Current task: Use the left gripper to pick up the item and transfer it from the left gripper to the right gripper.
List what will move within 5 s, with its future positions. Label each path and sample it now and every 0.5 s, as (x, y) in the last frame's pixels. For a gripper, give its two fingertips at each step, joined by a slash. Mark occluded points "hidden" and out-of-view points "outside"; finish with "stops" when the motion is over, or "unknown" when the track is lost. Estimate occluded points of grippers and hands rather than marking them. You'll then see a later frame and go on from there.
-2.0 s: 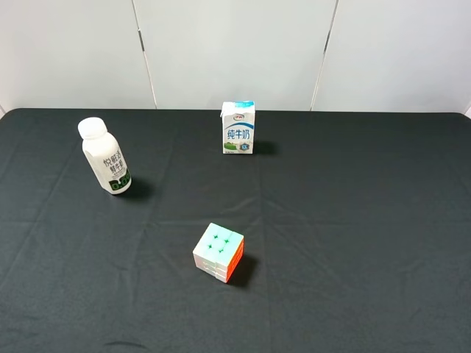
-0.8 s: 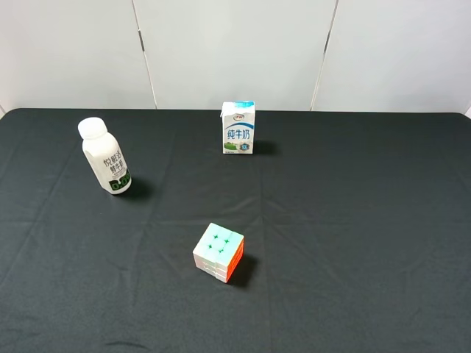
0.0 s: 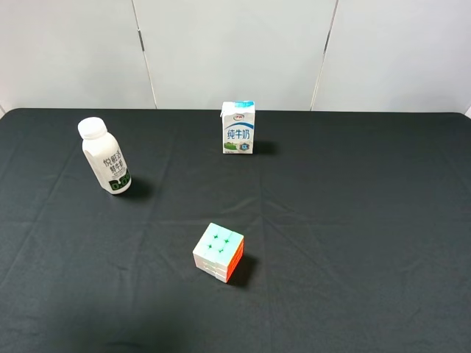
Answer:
white milk bottle: (105, 157) (105, 157) (105, 157) (105, 157) (105, 157) (106, 157) (107, 156) (106, 142) (107, 113) (135, 104) (188, 116)
left gripper: outside (42, 116)/(2, 102) (101, 135)/(46, 121) (124, 153)/(77, 138) (128, 161)/(86, 147) (126, 163)/(89, 150) (120, 159)/(93, 149) (120, 143)/(91, 133) (122, 109)/(89, 103) (151, 96)/(114, 96) (203, 102)/(166, 111)

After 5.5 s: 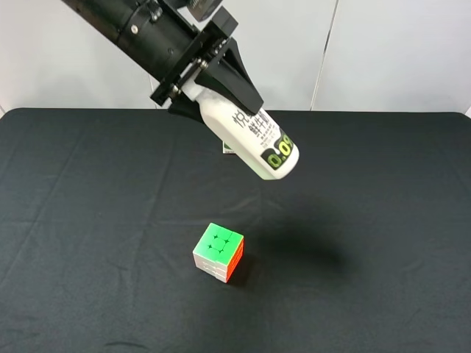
white milk bottle: (244, 127) (257, 143) (261, 145) (262, 144) (262, 143) (264, 140) (265, 139) (265, 139) (266, 134) stops
left gripper: (257, 109)/(220, 126) (268, 120)/(232, 142) (271, 121)/(236, 144) (273, 120)/(237, 143) (273, 119)/(237, 142) (275, 115)/(239, 140) (277, 113)/(239, 139) (277, 113)/(240, 139) (279, 111)/(241, 137) stops
right gripper: outside outside outside (447, 172)/(470, 101) (363, 175)/(403, 104) (300, 174)/(335, 104) (269, 176)/(299, 108) (257, 183)/(285, 119) (255, 184)/(282, 123) (261, 173)/(281, 128) (265, 167)/(282, 131)

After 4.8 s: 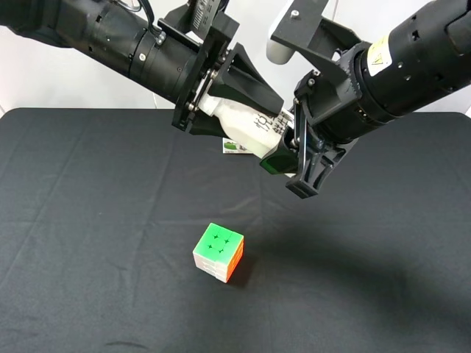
left gripper: (279, 109)/(241, 136) (280, 109)/(242, 136) (280, 109)/(242, 136) (280, 109)/(242, 136) (285, 105)/(242, 143) (287, 107)/(239, 154) (252, 72)/(211, 127) (140, 55)/(96, 86) (70, 46)/(22, 62) outside outside
right gripper: (264, 167)/(281, 131) (265, 167)/(282, 131) (265, 167)/(282, 131) (265, 167)/(282, 131) (267, 171)/(285, 133) (270, 175)/(288, 135) (269, 175)/(288, 135) (267, 177)/(286, 137) (265, 179)/(284, 138) (263, 180)/(282, 139) (266, 180)/(287, 140)

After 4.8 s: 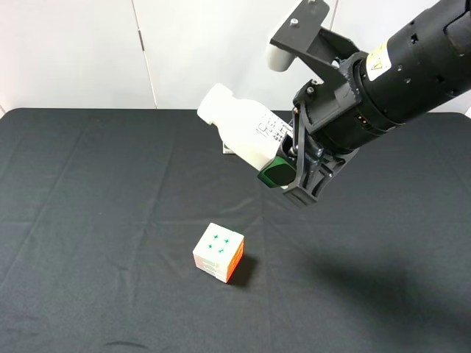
white milk bottle: (263, 138) (276, 140) (288, 142) (300, 145) (361, 141) (378, 165) (362, 180) (361, 183) (359, 189) (355, 196) (355, 196)
right gripper: (262, 180)/(282, 140) (271, 179)/(295, 141) (280, 178)/(308, 143) (290, 177)/(321, 145) (347, 168)/(380, 149) (364, 185)/(394, 170) (351, 199)/(378, 184) (350, 202)/(378, 187) (349, 199)/(384, 185) (349, 191)/(397, 179) (399, 170)/(464, 153)

